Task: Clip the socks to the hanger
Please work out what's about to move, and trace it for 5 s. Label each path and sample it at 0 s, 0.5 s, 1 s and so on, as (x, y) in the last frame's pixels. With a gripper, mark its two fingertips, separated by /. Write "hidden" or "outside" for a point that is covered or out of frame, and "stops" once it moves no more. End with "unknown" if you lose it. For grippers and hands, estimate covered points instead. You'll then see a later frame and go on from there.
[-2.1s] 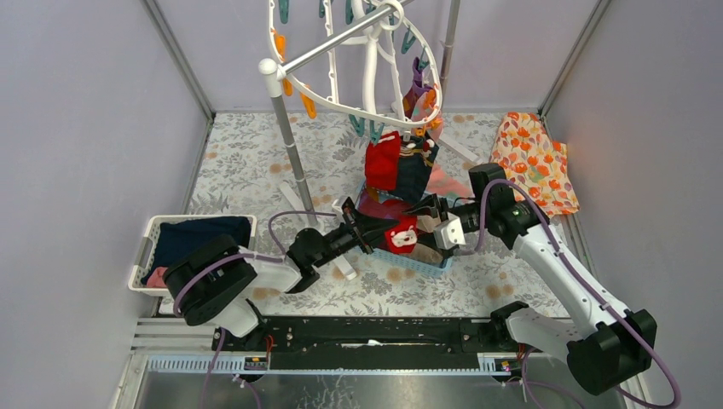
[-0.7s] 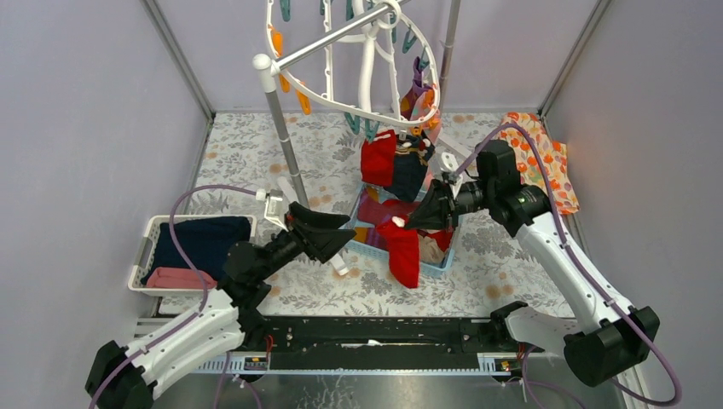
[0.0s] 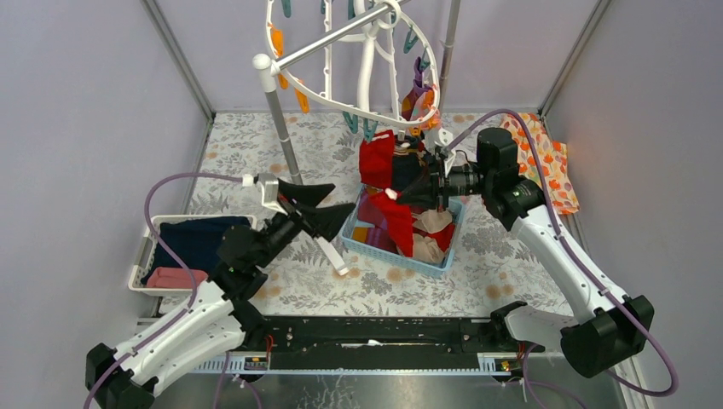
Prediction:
red sock with white pompom: (395, 223) (390, 205) stops
robot's left gripper: (336, 186)/(355, 203) (333, 148)/(356, 147) (339, 134)/(363, 134) (344, 123)/(367, 125) (343, 110)/(363, 111) (345, 107)/(367, 109) (352, 111)/(376, 117) (356, 111)/(378, 116) (361, 111)/(376, 115) (366, 113)/(376, 116) (358, 113)/(374, 118)
robot's right gripper: (396, 200)/(396, 200) (389, 185)/(389, 185) (386, 177)/(386, 177) (386, 176)/(386, 176) (386, 177)/(386, 177) (387, 176)/(387, 176) (390, 177)/(390, 177) stops

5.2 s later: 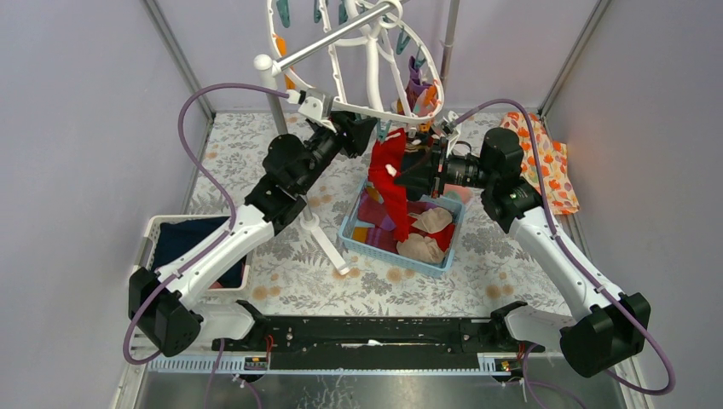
red sock with white pompom: (391, 200) (392, 200) (393, 198) (386, 186) (387, 177) stops
robot's right gripper: (395, 179)/(395, 179) (395, 179)/(395, 179) (397, 175)/(397, 175) (391, 160)/(391, 160) (390, 157)/(390, 157) stops

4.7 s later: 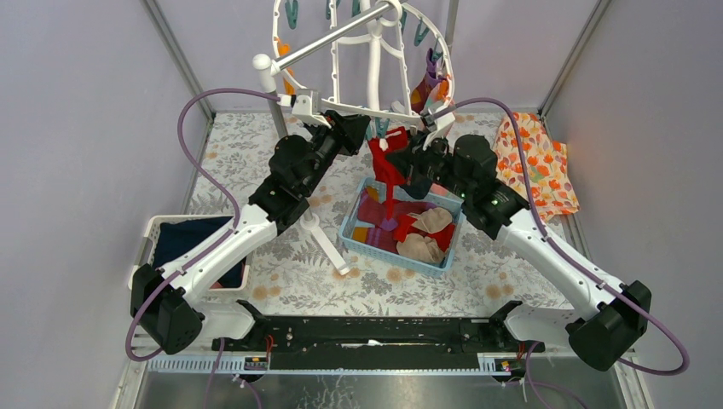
red sock with white pompom: (386, 174) (385, 173) (384, 174) (382, 173) (377, 167) (371, 166) (360, 164) stops
orange floral cloth: (535, 164) (535, 164) (535, 164) (535, 164) (535, 164) (535, 164) (535, 164) (535, 164) (530, 166) (524, 169) (521, 171)
robot's left gripper: (360, 115)/(367, 115) (360, 115)/(367, 115) (360, 115)/(367, 115) (358, 115)/(369, 115) (347, 119)/(371, 118) (349, 159)/(370, 170) (329, 210)/(349, 234) (314, 205)/(339, 220) (307, 207)/(333, 218) (294, 202)/(322, 212) (277, 171)/(312, 181)
robot's right gripper: (387, 155)/(387, 155) (385, 153)/(385, 153) (379, 147)/(379, 147) (379, 146)/(379, 146) (373, 156)/(387, 146) (402, 204)/(417, 168) (413, 241)/(415, 205) (414, 244)/(415, 210) (423, 222)/(430, 193) (427, 172)/(434, 134) (442, 168)/(454, 141)

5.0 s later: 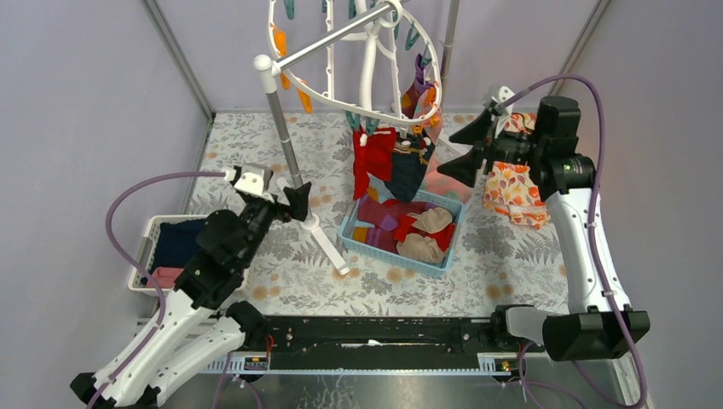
red sock with white pompom: (363, 165) (362, 166) (361, 169) (375, 174) (409, 179) (445, 184) (474, 188) (503, 191) (513, 184) (512, 170) (505, 166)
white round clip hanger: (355, 51) (355, 52) (354, 54) (363, 57) (388, 63) (414, 71) (435, 80) (456, 88) (464, 87) (463, 80) (463, 76)
metal rack stand with white feet: (363, 130) (362, 131) (363, 137) (375, 144) (396, 149) (417, 149) (440, 147) (463, 145) (475, 143) stops
robot's left gripper: (276, 172)/(312, 183) (283, 157)/(307, 162) (293, 169)/(300, 171) (313, 184)/(319, 187) (362, 204)/(367, 208) (397, 211)/(401, 214) (434, 220)/(437, 223) (473, 223)/(476, 226) (472, 219)/(478, 226) (391, 192)/(405, 209) (373, 154)/(389, 167)
robot's right gripper: (438, 169)/(450, 140) (445, 183)/(456, 158) (448, 186)/(458, 161) (457, 180)/(471, 158) (461, 180)/(476, 158) (460, 213)/(471, 180) (461, 227)/(472, 191) (467, 209)/(490, 180) (493, 184)/(505, 179) (509, 174)/(521, 170) (507, 171)/(536, 163)

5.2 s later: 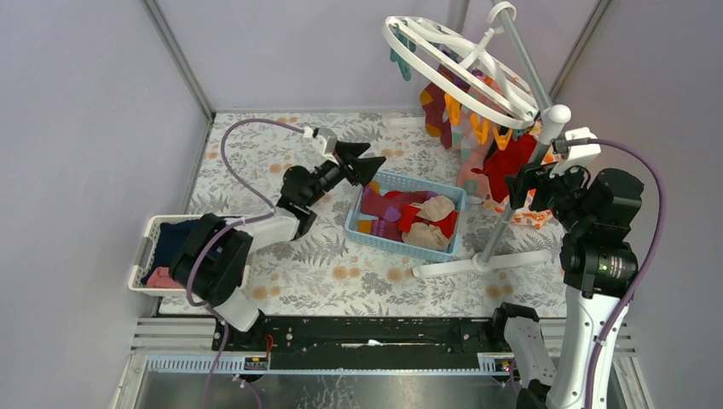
red sock with white pompom: (500, 168) (504, 171) (506, 169) (509, 171) (512, 171) (514, 170) (517, 166) (521, 154) (504, 158) (507, 150) (502, 140)
white round clip hanger: (462, 76) (463, 75) (462, 72) (465, 75) (466, 76) (466, 76) (468, 77) (466, 80) (455, 80) (447, 73) (463, 70)
metal rack stand with white feet: (477, 139) (477, 139) (479, 139) (484, 140) (485, 140) (485, 140) (485, 140) (483, 139) (474, 134) (458, 126) (461, 120)
robot's left gripper: (370, 142)/(385, 154) (398, 93)/(412, 106) (405, 95)/(416, 101) (365, 62)/(380, 78) (358, 32)/(375, 59) (384, 16)/(400, 42) (387, 10)/(400, 32) (391, 32)/(393, 37) (362, 35)/(366, 41) (353, 36)/(357, 42) (364, 42)/(368, 48)
robot's right gripper: (507, 177)/(540, 169) (505, 181)/(537, 175) (512, 180)/(538, 175) (524, 182)/(545, 180) (523, 181)/(544, 179) (522, 181)/(543, 179) (522, 180)/(542, 178) (522, 179)/(542, 176) (526, 165)/(539, 163) (521, 148)/(534, 145) (530, 137)/(542, 134)

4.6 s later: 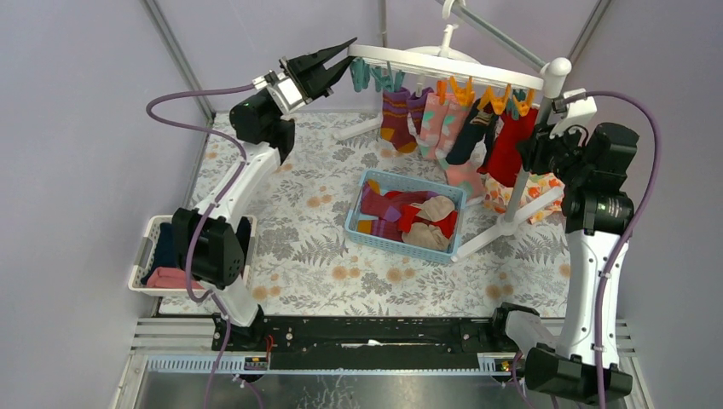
white round clip hanger: (445, 71) (467, 71) (468, 81) stops
beige and red sock: (429, 226) (429, 226) (429, 226) (429, 226) (429, 226) (429, 226) (429, 226) (429, 225) (424, 225) (416, 231) (421, 241)
robot's left gripper: (350, 36)/(354, 42) (379, 47)/(383, 52) (386, 42)/(405, 80) (331, 58)/(361, 91) (317, 132)/(338, 150) (372, 200)/(388, 212) (397, 209)/(416, 218) (408, 222)/(411, 223) (413, 197)/(413, 197) (399, 213)/(399, 213) (415, 224)/(415, 224)
robot's right gripper: (519, 144)/(531, 141) (534, 139)/(548, 136) (530, 155)/(569, 151) (520, 200)/(555, 199) (489, 237)/(518, 220) (460, 251)/(475, 223) (456, 243)/(473, 217) (459, 242)/(477, 218) (455, 250)/(468, 220) (452, 241)/(459, 206) (440, 246)/(443, 215)

